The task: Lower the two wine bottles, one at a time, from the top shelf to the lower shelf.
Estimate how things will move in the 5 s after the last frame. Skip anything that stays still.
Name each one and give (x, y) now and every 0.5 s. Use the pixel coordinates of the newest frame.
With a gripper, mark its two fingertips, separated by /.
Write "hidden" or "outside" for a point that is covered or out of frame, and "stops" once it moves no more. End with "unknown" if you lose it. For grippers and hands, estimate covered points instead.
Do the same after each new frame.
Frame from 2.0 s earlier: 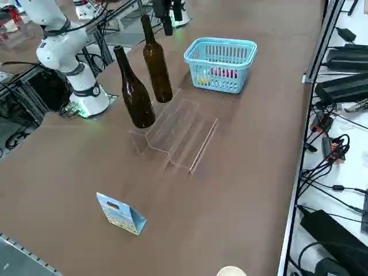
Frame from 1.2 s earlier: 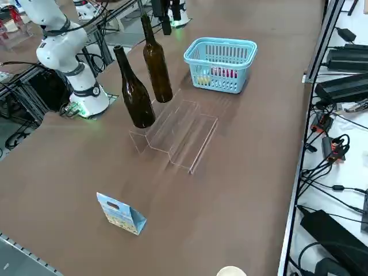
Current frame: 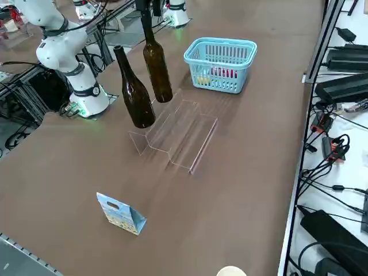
slim brown wine bottle: (156, 63) (156, 63) (156, 63) (157, 63) (157, 64) (157, 64) (167, 65) (184, 71) (196, 80) (205, 88) (202, 94)
gripper: (148, 28)/(158, 16) (142, 31)/(151, 21) (142, 32)/(150, 23) (143, 32)/(150, 25) (144, 33)/(150, 26) (145, 32)/(149, 27) (154, 32)/(158, 27) (179, 34)/(181, 29) (197, 46)/(197, 42) (203, 58)/(202, 53) (201, 67)/(200, 61)

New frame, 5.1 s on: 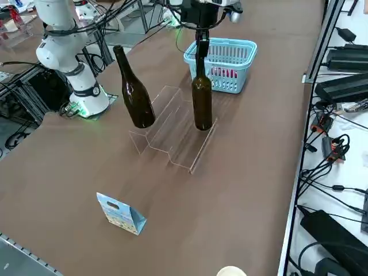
gripper: (200, 68)/(200, 63) (198, 72)/(198, 66) (198, 72)/(198, 65) (198, 67)/(198, 53) (188, 43)/(189, 32) (152, 32)/(159, 21) (124, 44)/(134, 30) (117, 55)/(129, 41) (114, 57)/(127, 44) (112, 60)/(124, 46) (113, 64)/(124, 52)

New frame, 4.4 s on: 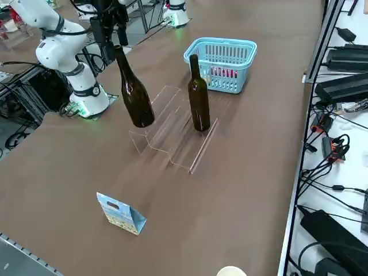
wide dark wine bottle: (135, 93) (135, 93) (135, 93) (135, 93) (138, 93) (141, 94) (151, 97) (168, 104) (185, 112) (184, 116) (184, 121)
gripper: (112, 59)/(125, 46) (112, 63)/(124, 50) (114, 64)/(123, 53) (115, 63)/(123, 55) (117, 63)/(122, 57) (119, 62)/(124, 56) (136, 60)/(139, 54) (160, 75)/(160, 69) (175, 81)/(175, 74) (178, 91)/(177, 84) (180, 96)/(179, 89)

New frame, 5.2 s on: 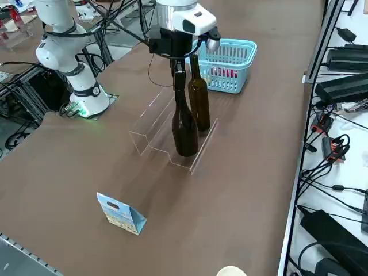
wide dark wine bottle: (184, 124) (184, 126) (184, 128) (185, 130) stops
gripper: (178, 99)/(177, 92) (178, 104)/(177, 96) (178, 106)/(177, 99) (179, 108)/(177, 97) (180, 107)/(177, 92) (182, 87)/(180, 70) (169, 42)/(173, 27) (157, 16)/(167, 3) (153, 6)/outside (157, 22)/(169, 8) (164, 25)/(176, 12)

